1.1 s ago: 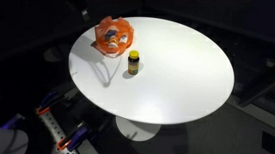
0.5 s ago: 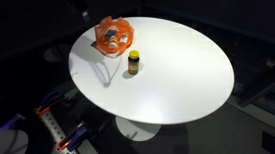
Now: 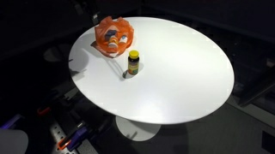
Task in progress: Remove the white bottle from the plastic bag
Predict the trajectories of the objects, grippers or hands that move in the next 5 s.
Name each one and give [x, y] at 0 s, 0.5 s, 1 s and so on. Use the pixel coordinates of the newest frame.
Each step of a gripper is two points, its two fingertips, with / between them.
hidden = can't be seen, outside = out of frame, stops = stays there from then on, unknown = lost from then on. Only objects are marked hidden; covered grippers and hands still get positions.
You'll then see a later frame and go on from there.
white bottle with orange label: [113, 42] [113, 42] [113, 42] [113, 42] [113, 42] [113, 42] [112, 43] [113, 37] [122, 28] [144, 30] [160, 46]
robot gripper: [80, 15]/[96, 25] [86, 18]/[105, 24] [92, 28]/[112, 32] [95, 34]/[114, 36] [97, 39]/[116, 39] [100, 43]/[118, 43] [106, 47]/[118, 46] [108, 41]/[120, 40] [116, 32]/[128, 31] [136, 35]/[150, 36] [151, 49]/[167, 52]

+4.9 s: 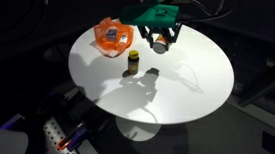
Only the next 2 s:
white bottle with orange label: [161, 44] [157, 58] [149, 69] [148, 73] [149, 73]
robot gripper: [152, 47]/[167, 50] [147, 61]/[162, 65] [140, 71]/[155, 74] [134, 67]/[155, 73] [131, 52]/[153, 60]

